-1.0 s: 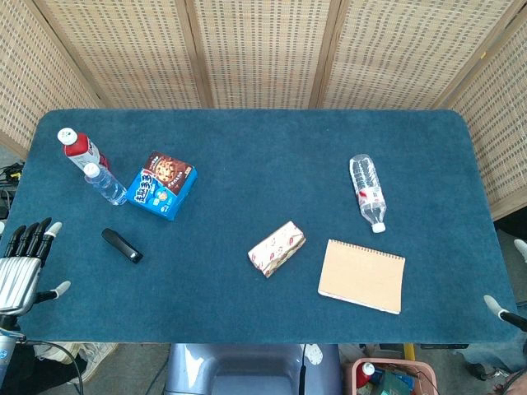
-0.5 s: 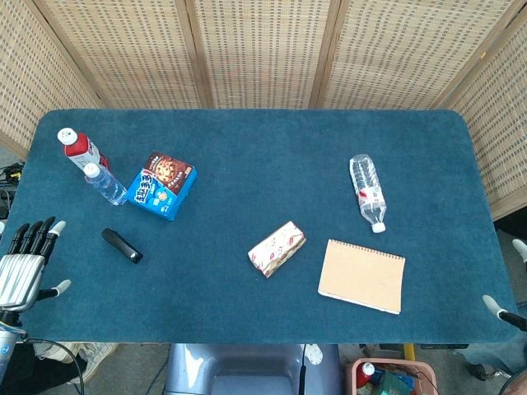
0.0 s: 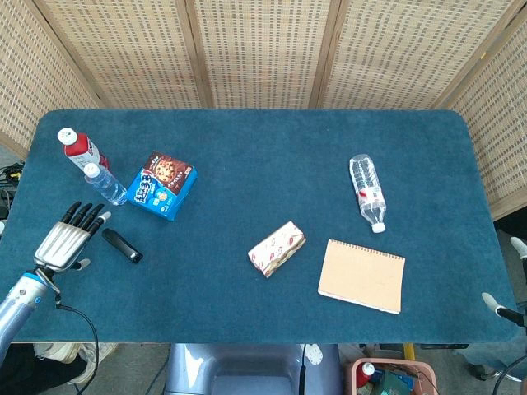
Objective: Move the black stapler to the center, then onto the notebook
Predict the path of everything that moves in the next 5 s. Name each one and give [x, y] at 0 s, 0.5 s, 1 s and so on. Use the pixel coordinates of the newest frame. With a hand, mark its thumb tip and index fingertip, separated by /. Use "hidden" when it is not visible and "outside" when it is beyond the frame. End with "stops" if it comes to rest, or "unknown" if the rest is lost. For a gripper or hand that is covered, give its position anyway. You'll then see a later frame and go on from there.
black stapler: [122, 245] [122, 245] [131, 244] [172, 242] [226, 240] [233, 228] [247, 229] [251, 229] stops
left robot hand: [88, 262]/[110, 214] [113, 258]/[127, 231] [127, 254]/[140, 238] [167, 253]/[180, 235] [223, 250]/[238, 233] [230, 239]/[244, 223] [245, 244]/[265, 217] [245, 243]/[277, 198] [198, 238]/[220, 187] [97, 250]/[94, 188] [66, 258]/[51, 194]
right robot hand: [483, 294]/[511, 239] [482, 294]/[509, 239] [481, 294]/[508, 239] [482, 294]/[509, 239] [492, 294]/[522, 239] [497, 294]/[525, 241] [498, 293]/[525, 241] [497, 294]/[525, 242] [482, 290]/[509, 235] [447, 279]/[464, 220] [364, 249]/[354, 192]

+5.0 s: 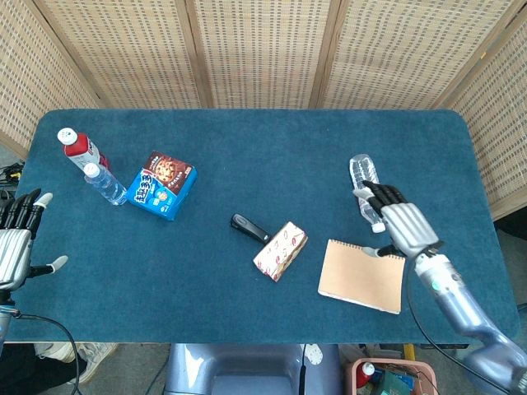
black stapler: [251, 229] [251, 229] [251, 229] [251, 229] [251, 229] [247, 227] [249, 218] [319, 235] [350, 259] [358, 271] [357, 276]
left robot hand: [66, 258]/[51, 194] [64, 254]/[48, 190] [65, 252]/[48, 189] [67, 253]/[52, 189] [68, 253]/[53, 190] [69, 254]/[55, 191] [72, 257]/[59, 194] [79, 262]/[71, 199] [83, 265]/[76, 202] [85, 267]/[79, 204] [86, 268]/[82, 205]
right robot hand: [364, 249]/[354, 192] [288, 238]/[275, 187] [261, 238]/[250, 191] [258, 242]/[251, 201] [255, 241]/[249, 211] [251, 239]/[246, 214] [254, 229]/[249, 203] [326, 246]/[318, 220] [359, 271]/[350, 244] [366, 281]/[356, 256] [380, 286]/[357, 239]

